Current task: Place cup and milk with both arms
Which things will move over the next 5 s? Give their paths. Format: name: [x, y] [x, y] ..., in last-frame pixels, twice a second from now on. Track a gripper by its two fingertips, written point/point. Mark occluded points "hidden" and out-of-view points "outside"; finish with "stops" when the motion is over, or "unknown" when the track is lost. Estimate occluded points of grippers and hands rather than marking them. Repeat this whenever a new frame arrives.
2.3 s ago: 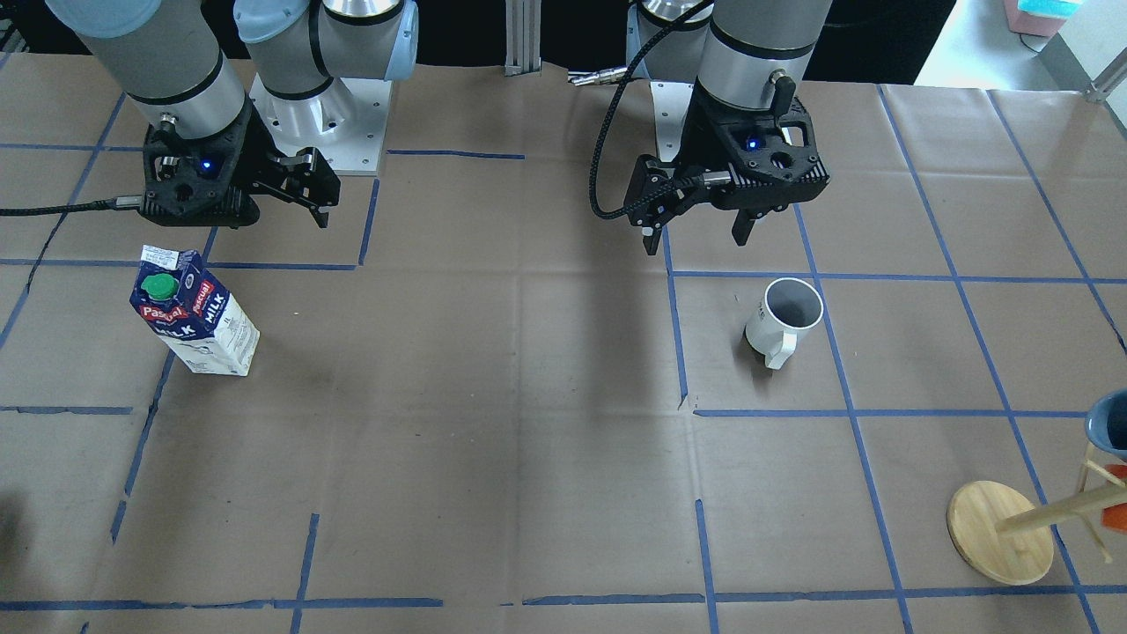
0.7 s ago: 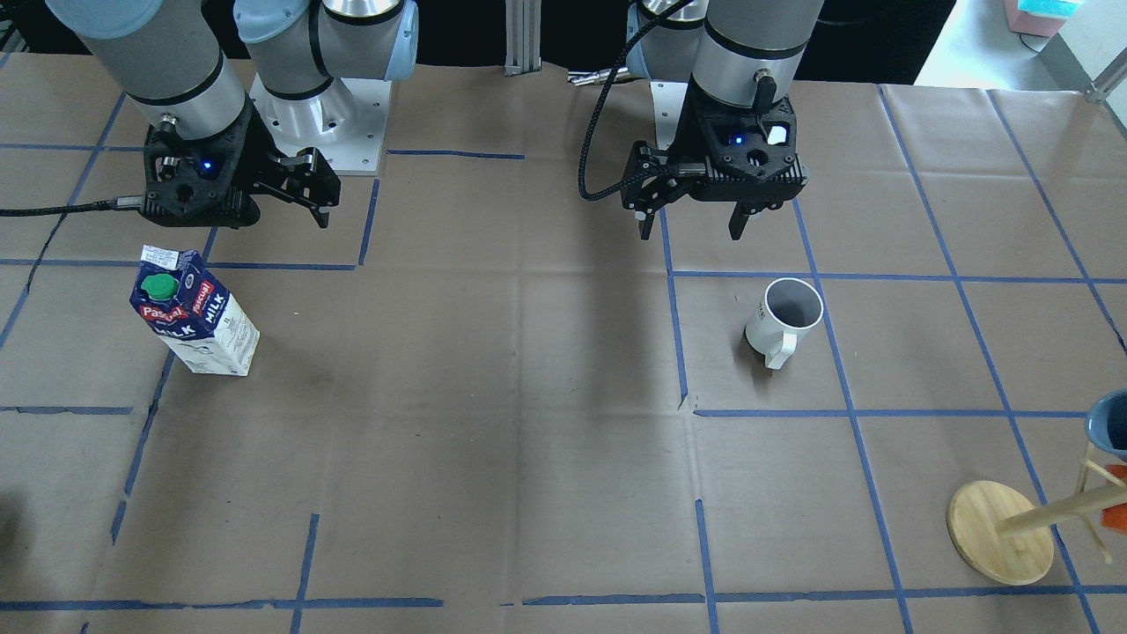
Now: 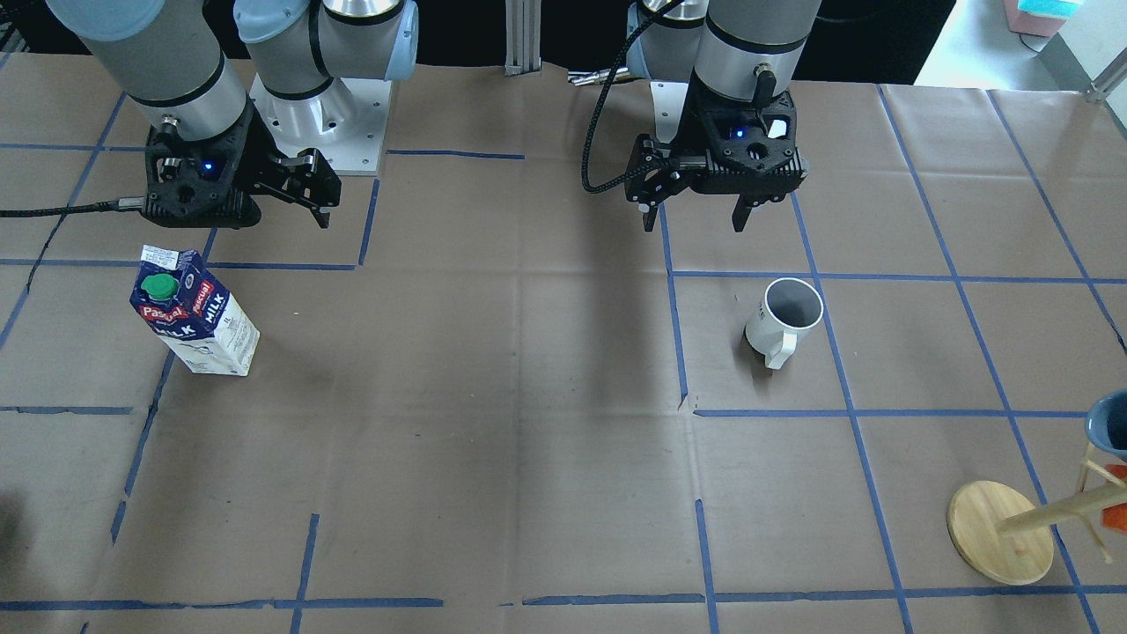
white mug: [784, 321] [784, 321] [784, 321] [784, 321] [784, 321] [784, 321] [784, 321] [784, 321] [784, 322] [787, 332] [747, 360]
robot's left gripper: [735, 223]/[654, 222] [789, 210]/[712, 213] [838, 223]/[767, 220] [846, 249]/[783, 248] [843, 262]/[782, 261] [858, 289]/[798, 289] [853, 298]/[794, 295] [835, 308]/[790, 305] [816, 312]/[806, 312] [820, 318]/[818, 318] [790, 338]/[788, 338]

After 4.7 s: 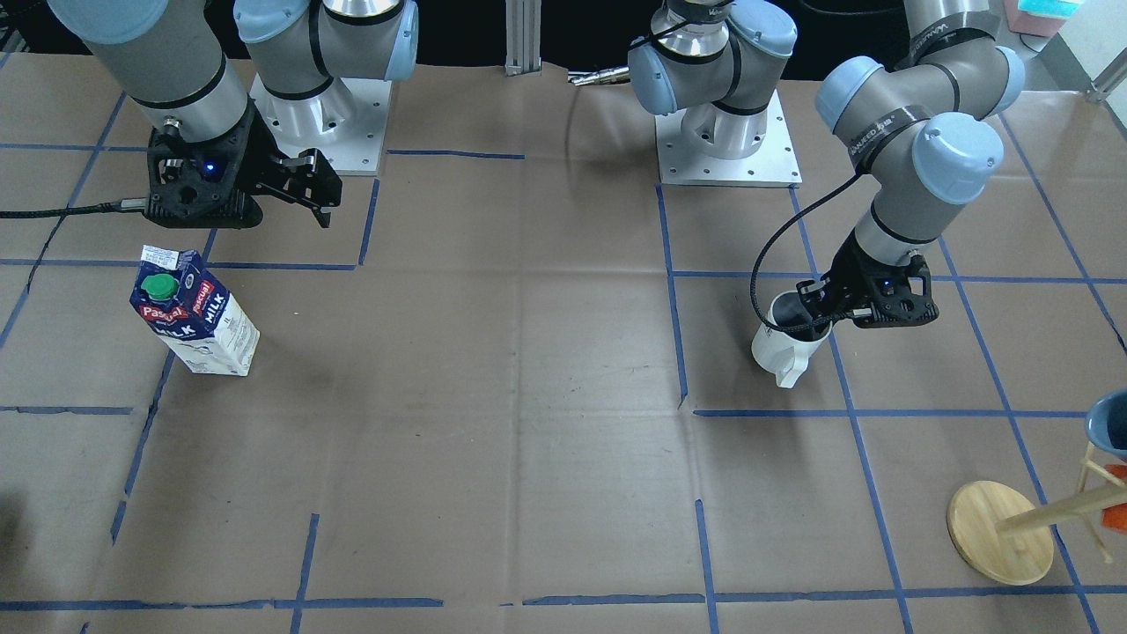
white mug: [789, 336] [725, 372] [662, 408] [608, 441] [581, 466] [553, 491] [549, 499] stops
robot's left gripper: [820, 324]/[817, 324] [767, 346]/[764, 346] [691, 396]/[688, 396] [624, 441]/[621, 441] [593, 466]/[590, 466] [586, 488]/[583, 488] [585, 494]/[582, 494] [585, 496]/[583, 496] [598, 495]/[572, 496] [639, 462]/[574, 463] [729, 346]/[653, 344]
robot's right gripper: [325, 222]/[245, 222] [325, 222]/[245, 222] [325, 222]/[245, 222] [325, 222]/[245, 222] [326, 222]/[246, 222] [326, 222]/[246, 222] [329, 222]/[250, 222] [330, 231]/[253, 230] [327, 232]/[249, 232] [313, 223]/[229, 222] [307, 210]/[219, 209]

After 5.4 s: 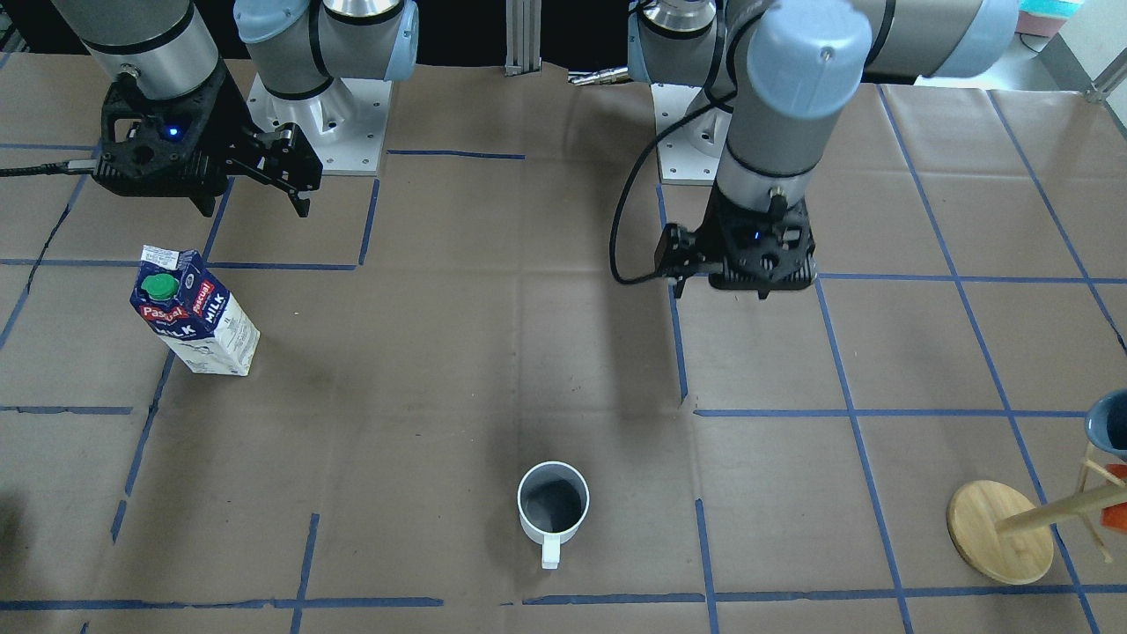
blue and white milk carton with green cap: [195, 315] [195, 315] [195, 315] [195, 315] [195, 315] [195, 315] [195, 315] [194, 319] [185, 324] [193, 342] [288, 409]
robot's left gripper: [775, 236]/[697, 236] [779, 155]/[700, 153] [765, 152]/[688, 146] [763, 156]/[687, 149] [762, 165]/[685, 159] [762, 172]/[686, 166] stops
robot's right gripper: [292, 215]/[204, 212] [165, 214]/[76, 208] [169, 230]/[89, 224] [189, 251]/[114, 244] [180, 276]/[103, 269] [190, 297]/[118, 289] [198, 300]/[131, 293] [200, 300]/[146, 295] [183, 304]/[151, 301] [170, 297]/[133, 296] [249, 355]/[206, 359]

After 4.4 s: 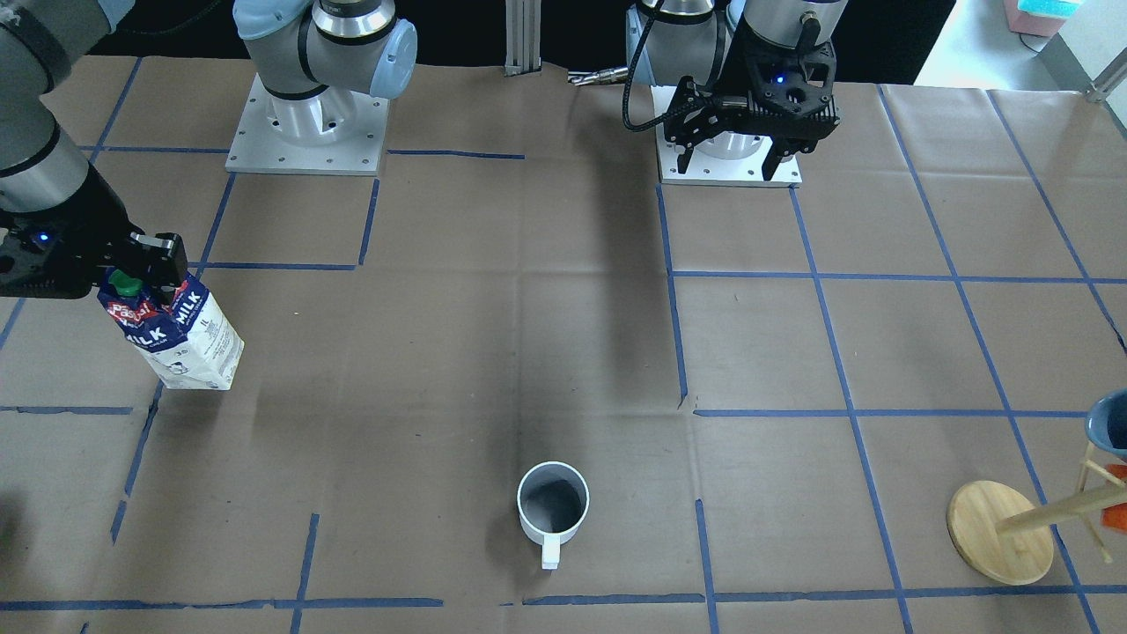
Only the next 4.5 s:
blue and white milk carton with green cap: [173, 328] [268, 394] [359, 458] [407, 483] [455, 508] [477, 516] stops
robot's right gripper: [172, 300]/[135, 298] [224, 334]/[182, 337] [369, 437]/[327, 443] [466, 495]/[428, 502] [488, 496]/[429, 506] [476, 480]/[390, 493] [407, 393]/[312, 410] [295, 249]/[200, 256] [295, 204]/[206, 200] [312, 200]/[224, 197]

